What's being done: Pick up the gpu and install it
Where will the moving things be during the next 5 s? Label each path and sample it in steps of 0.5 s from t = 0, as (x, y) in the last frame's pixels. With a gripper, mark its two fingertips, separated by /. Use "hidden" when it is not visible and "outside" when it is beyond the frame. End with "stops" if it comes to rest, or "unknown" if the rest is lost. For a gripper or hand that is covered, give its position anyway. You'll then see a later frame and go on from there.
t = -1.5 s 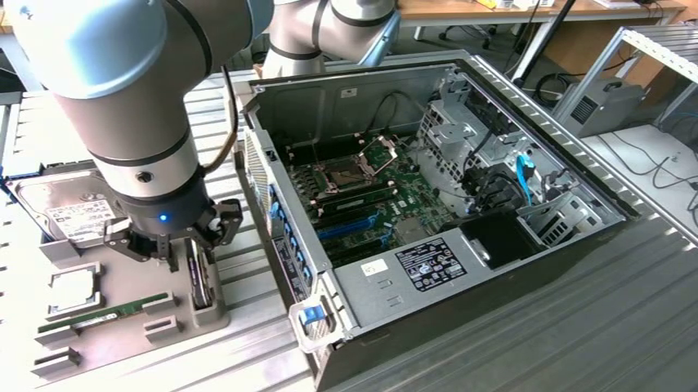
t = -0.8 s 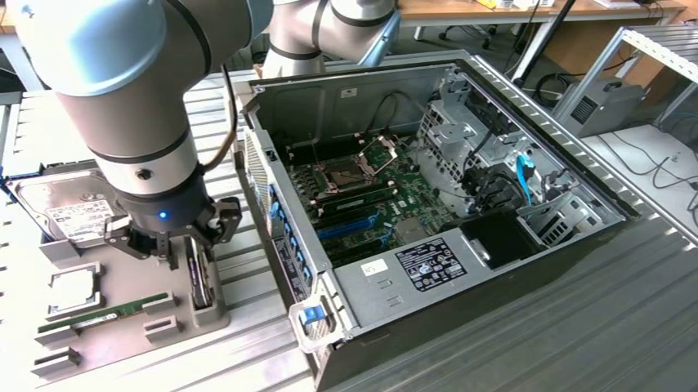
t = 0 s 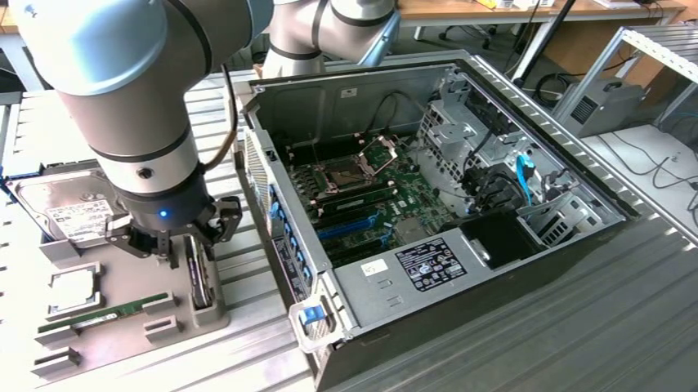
graphics card with black fan: (193, 257) (193, 256) (192, 256) (192, 255) (190, 249) (188, 244) (186, 237) (183, 229) (180, 220) (176, 209) (172, 199)
gripper: (211, 252)/(180, 258) (202, 254)/(188, 257) (202, 254)/(188, 257) (201, 251)/(187, 255) (200, 247)/(185, 251) (198, 242)/(183, 246) (197, 238)/(182, 242) (195, 231)/(179, 235) (192, 222)/(175, 225) (187, 208)/(170, 211) (184, 198)/(166, 202)

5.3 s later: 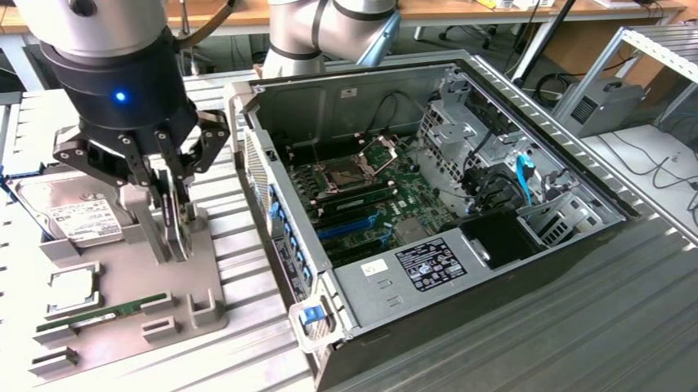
graphics card with black fan: (170, 193) (167, 184) (164, 175) (161, 165) (157, 152) (156, 151) (159, 149) (168, 147) (177, 144) (190, 141) (206, 138)
gripper: (182, 193)/(164, 196) (179, 183)/(160, 186) (177, 175)/(157, 179) (174, 166)/(154, 170) (170, 155)/(149, 158) (169, 151)/(148, 154) (169, 151)/(148, 154) (177, 149)/(156, 152) (191, 146)/(171, 150) (204, 144)/(184, 147) (218, 141)/(199, 144)

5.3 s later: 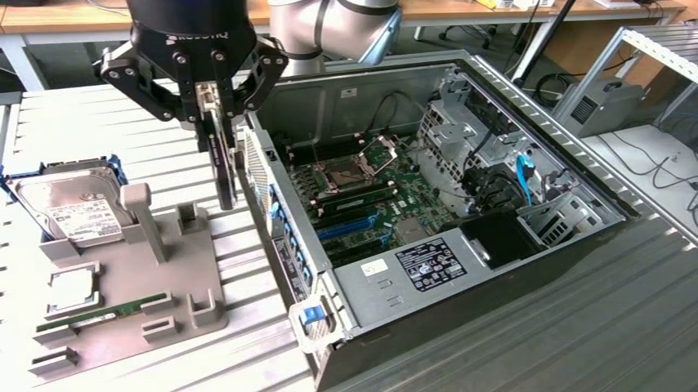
graphics card with black fan: (216, 136) (229, 134) (242, 132) (257, 130) (271, 129) (287, 127) (308, 124) (329, 120) (345, 117) (357, 115) (368, 113)
gripper: (226, 140)/(207, 143) (239, 137)/(220, 140) (253, 135)/(235, 137) (268, 132)/(250, 134) (283, 129)/(266, 131) (297, 126)/(280, 128) (322, 120)/(306, 123) (340, 117)/(324, 119) (351, 114)/(336, 116) (363, 112)/(349, 114) (375, 109)/(361, 111)

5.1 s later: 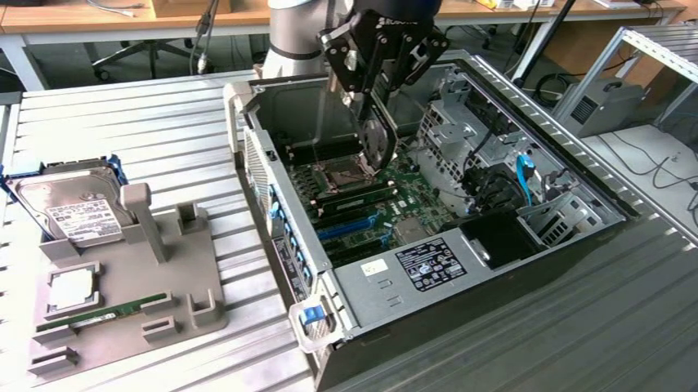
graphics card with black fan: (370, 112) (381, 109) (390, 107) (400, 105) (408, 103) (418, 100) (426, 98) (436, 96) (445, 94) (454, 92) (460, 92)
gripper: (377, 109)/(363, 111) (387, 106)/(373, 108) (398, 104)/(385, 106) (407, 102)/(395, 104) (416, 100)/(403, 102) (427, 97)/(415, 99) (436, 95)/(424, 97) (448, 93)/(436, 94) (456, 91)/(445, 93) (466, 89)/(455, 90) (474, 87)/(463, 89)

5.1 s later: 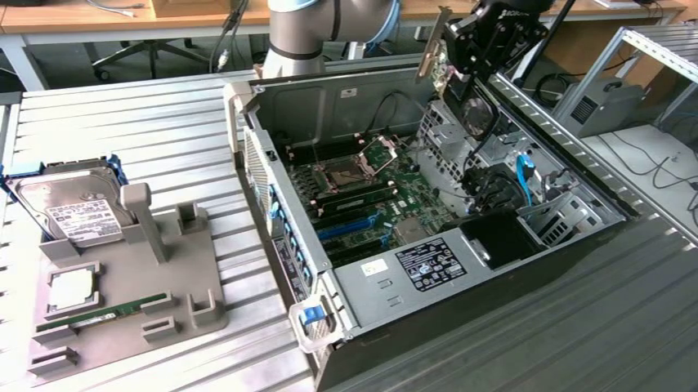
graphics card with black fan: (461, 91) (469, 89) (474, 88) (476, 87) (476, 87) (474, 90) (473, 92) stops
gripper: (475, 87)/(464, 89) (482, 86)/(471, 87) (489, 84)/(479, 85) (490, 84)/(479, 85) (490, 84)/(479, 85) (490, 84)/(479, 85) (486, 92)/(475, 93) stops

